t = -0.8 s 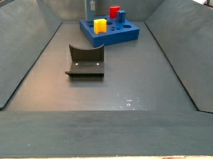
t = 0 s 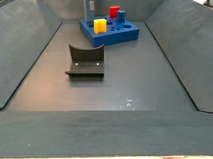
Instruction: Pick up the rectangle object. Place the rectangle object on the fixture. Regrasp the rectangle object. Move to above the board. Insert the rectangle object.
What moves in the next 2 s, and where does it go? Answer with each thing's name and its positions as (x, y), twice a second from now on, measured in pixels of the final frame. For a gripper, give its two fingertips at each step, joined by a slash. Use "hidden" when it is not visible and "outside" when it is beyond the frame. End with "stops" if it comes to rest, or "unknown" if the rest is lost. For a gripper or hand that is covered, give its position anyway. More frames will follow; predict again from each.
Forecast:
gray-blue rectangular block: (89, 10) (90, 13) (90, 16) (91, 20) (91, 20)
gripper: (91, 7)/(93, 10) (92, 11)/(95, 13) (92, 17)/(95, 19) stops

